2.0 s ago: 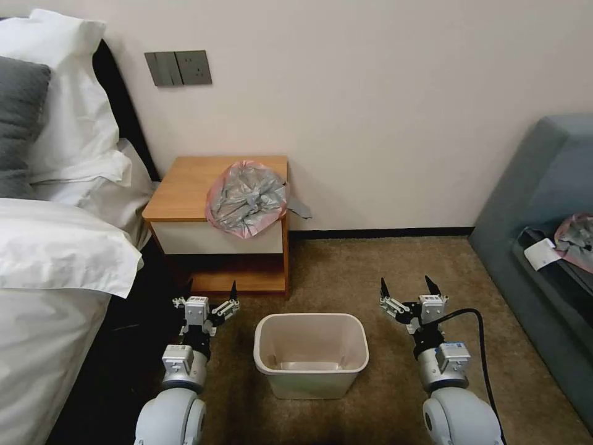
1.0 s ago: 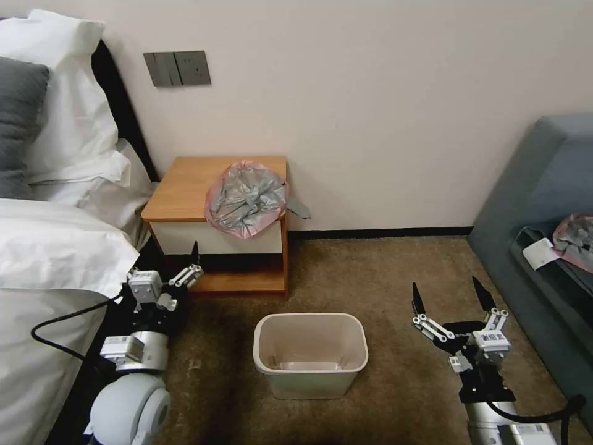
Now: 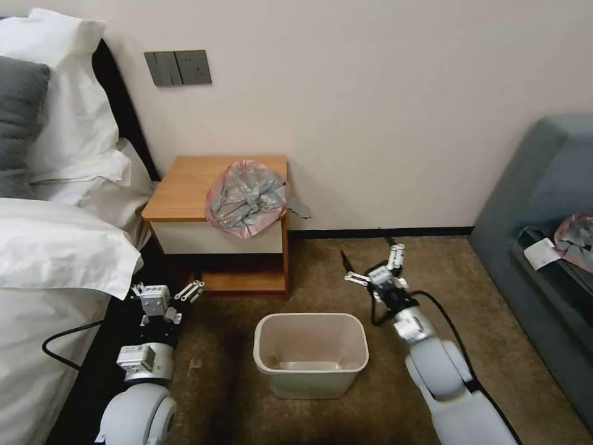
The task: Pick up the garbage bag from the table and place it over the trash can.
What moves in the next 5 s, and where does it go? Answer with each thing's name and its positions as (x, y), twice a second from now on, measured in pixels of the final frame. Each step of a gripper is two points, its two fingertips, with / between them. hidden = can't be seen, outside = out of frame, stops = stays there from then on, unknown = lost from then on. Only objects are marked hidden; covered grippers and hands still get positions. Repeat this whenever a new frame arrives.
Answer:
gray garbage bag with pink rim: (248, 198) (248, 198) (248, 198) (248, 198) (248, 198) (248, 215) (248, 232) (256, 294) (263, 347) (260, 354) (257, 357)
robot's left gripper: (152, 261)/(199, 259) (156, 265)/(201, 263) (162, 272)/(206, 270) (163, 275)/(206, 273) (167, 273)/(210, 271) (166, 274)/(209, 271) (146, 268)/(190, 261) (135, 251)/(181, 243) (146, 254)/(191, 247) (151, 253)/(196, 247) (156, 254)/(200, 249)
robot's right gripper: (382, 230)/(344, 252) (343, 219)/(319, 243) (319, 193)/(300, 219) (305, 194)/(289, 217) (299, 202)/(293, 211) (296, 207)/(296, 208) (303, 220)/(303, 220) (305, 284)/(305, 284) (312, 320)/(312, 321) (325, 320)/(317, 334) (366, 305)/(344, 341)

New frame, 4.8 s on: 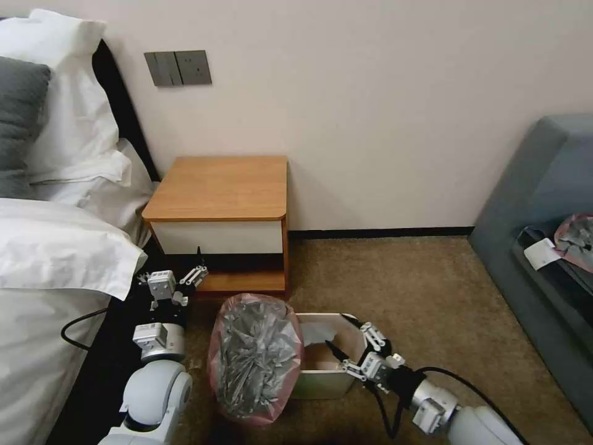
gray garbage bag with pink rim: (257, 358) (258, 355) (258, 353) (259, 354) (261, 355) (269, 355) (271, 351) (266, 347) (258, 334) (252, 317) (251, 312)
beige plastic trash can: (310, 355) (310, 355) (310, 355) (310, 355) (310, 355) (310, 355) (306, 355) (298, 347) (291, 330) (287, 311) (287, 306)
robot's left gripper: (155, 252)/(199, 247) (177, 270)/(216, 264) (192, 308)/(237, 310) (233, 331)/(272, 335) (232, 331)/(269, 330) (240, 332)/(274, 331) (249, 333)/(268, 332) (251, 328)/(255, 328) (239, 303)/(242, 303) (232, 285)/(236, 285) (232, 281)/(236, 281)
robot's right gripper: (347, 315)/(331, 343) (384, 286)/(354, 322) (386, 257)/(351, 288) (387, 258)/(351, 289) (387, 262)/(351, 292) (387, 266)/(352, 296) (387, 266)/(352, 297) (388, 263)/(352, 293) (377, 254)/(335, 272) (317, 274)/(281, 282) (301, 287)/(265, 293)

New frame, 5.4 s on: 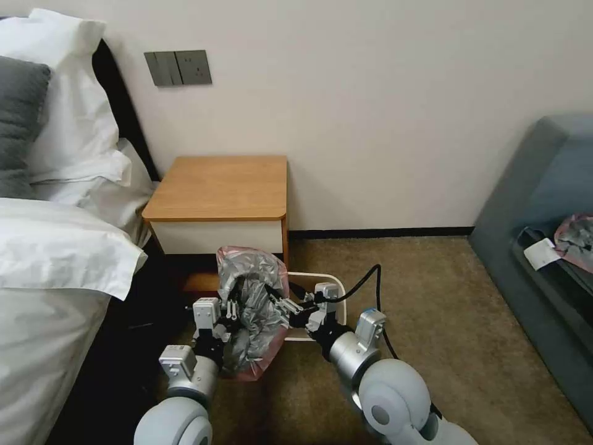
gray garbage bag with pink rim: (252, 312) (254, 311) (262, 309) (271, 303) (275, 296) (271, 292) (268, 288) (267, 286) stops
beige plastic trash can: (288, 307) (284, 306) (277, 305) (277, 302) (281, 299) (276, 293) (272, 287) (272, 285) stops
robot's left gripper: (232, 283)/(236, 283) (230, 282)/(234, 282) (225, 285)/(229, 285) (220, 283)/(224, 283) (224, 278)/(228, 278) (221, 277)/(224, 277) (217, 274)/(220, 273) stops
robot's right gripper: (289, 285)/(267, 289) (283, 284)/(279, 285) (305, 281)/(305, 281) (334, 274)/(334, 274) (341, 270)/(341, 270) (345, 266)/(345, 267) (355, 263)/(339, 260) (348, 269)/(321, 254) (337, 259)/(319, 250) (330, 254)/(327, 253) (336, 257)/(336, 257)

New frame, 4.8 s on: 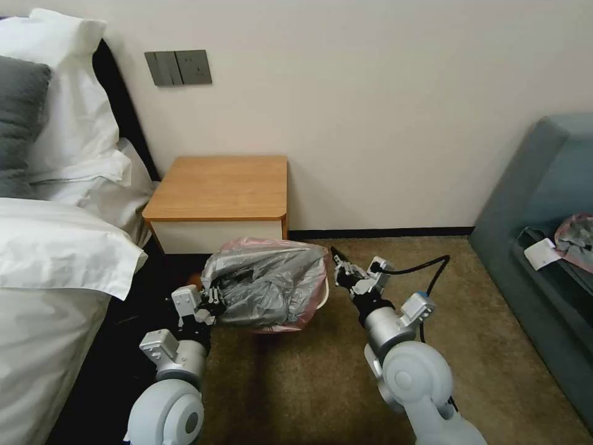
gray garbage bag with pink rim: (265, 284) (264, 280) (264, 278) (265, 279) (265, 276) (265, 275) (267, 275) (272, 276) (282, 277) (291, 281) (291, 283)
beige plastic trash can: (270, 283) (270, 279) (269, 277) (271, 277) (271, 276) (268, 276) (269, 276) (273, 277) (283, 278) (292, 281) (291, 284)
robot's left gripper: (215, 272)/(218, 271) (215, 269)/(219, 268) (214, 267)/(217, 266) (216, 268)/(219, 267) (215, 266)/(219, 265) (212, 267)/(215, 266) (210, 268)/(213, 266) (219, 272)/(222, 271) (235, 281)/(238, 280) (238, 281)/(241, 280) (241, 280)/(244, 279)
robot's right gripper: (333, 250)/(333, 250) (330, 273)/(324, 272) (329, 289)/(304, 286) (319, 285)/(303, 283) (313, 281)/(313, 281) (324, 277)/(324, 277) (336, 275)/(336, 275) (336, 281)/(336, 281) (343, 281)/(343, 281) (355, 281)/(355, 281) (357, 282)/(357, 282)

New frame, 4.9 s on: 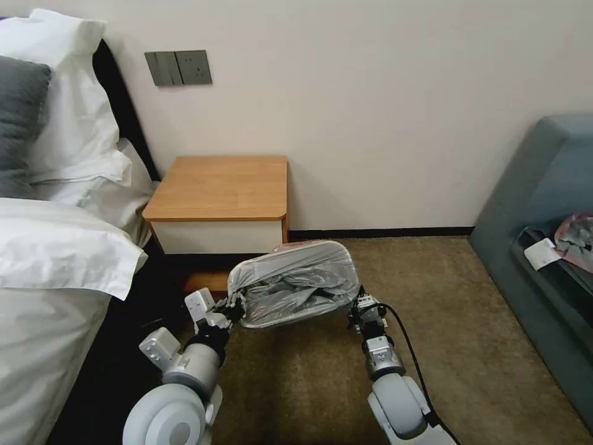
gray garbage bag with pink rim: (294, 283) (279, 283) (271, 292) (270, 299) (271, 299) (275, 299) (279, 300) (283, 302) (277, 302) (273, 304) (289, 325)
beige plastic trash can: (294, 284) (278, 284) (271, 293) (271, 301) (271, 302) (276, 302) (280, 303) (283, 305) (277, 306) (274, 308) (290, 328)
robot's left gripper: (241, 281)/(244, 279) (223, 281)/(226, 280) (220, 287)/(222, 286) (221, 283)/(224, 283) (222, 283)/(225, 282) (229, 284)/(232, 283) (234, 283)/(237, 283) (237, 283)/(240, 283) (232, 286)/(235, 286) (226, 288)/(228, 288) (241, 307)/(244, 306)
robot's right gripper: (356, 283)/(356, 283) (363, 276)/(351, 280) (371, 265)/(334, 276) (316, 252)/(306, 263) (278, 284)/(278, 284) (262, 293)/(262, 293) (260, 295)/(260, 295) (259, 304)/(259, 304) (249, 307)/(249, 307) (260, 300)/(260, 300) (320, 269)/(306, 285)

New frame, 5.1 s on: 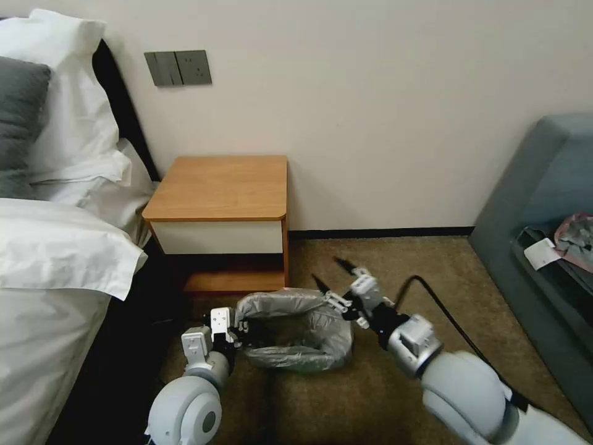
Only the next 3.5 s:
gray garbage bag with pink rim: (294, 330) (295, 326) (296, 321) stops
robot's left gripper: (244, 311)/(246, 311) (248, 315)/(250, 315) (251, 318)/(254, 317) (237, 313)/(261, 309) (222, 301)/(258, 295) (202, 278)/(240, 275) stops
robot's right gripper: (331, 263)/(312, 279) (367, 261)/(326, 281) (356, 268)/(316, 288) (350, 271)/(310, 292) (352, 270)/(312, 288) (395, 272)/(353, 272) stops

